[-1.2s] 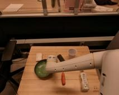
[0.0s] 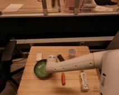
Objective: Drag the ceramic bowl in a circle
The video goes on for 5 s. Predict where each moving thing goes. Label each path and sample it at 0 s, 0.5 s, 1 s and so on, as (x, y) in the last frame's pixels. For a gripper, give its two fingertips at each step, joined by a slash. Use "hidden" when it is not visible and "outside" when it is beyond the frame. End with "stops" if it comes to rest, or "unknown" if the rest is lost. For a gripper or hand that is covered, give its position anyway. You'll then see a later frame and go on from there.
green ceramic bowl: (43, 69) (43, 69) (43, 69) (43, 69) (43, 69) (43, 69) (43, 69) (44, 69) (45, 69) (46, 68) (48, 68)
robot's right gripper: (51, 70)/(50, 70) (51, 70)/(50, 70) (51, 70)/(50, 70) (51, 70)/(50, 69) (51, 69)/(50, 69) (51, 69)/(50, 69) (52, 69)/(51, 69) (53, 69)/(51, 69) (54, 69)/(52, 69) (55, 68)/(54, 68) (56, 68)/(55, 68)

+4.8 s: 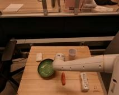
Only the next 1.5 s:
green ceramic bowl: (47, 68) (49, 68) (51, 67) (51, 66)
robot's right gripper: (56, 68)/(54, 68) (57, 68)/(56, 68) (59, 67)/(58, 67) (60, 66)/(59, 66)

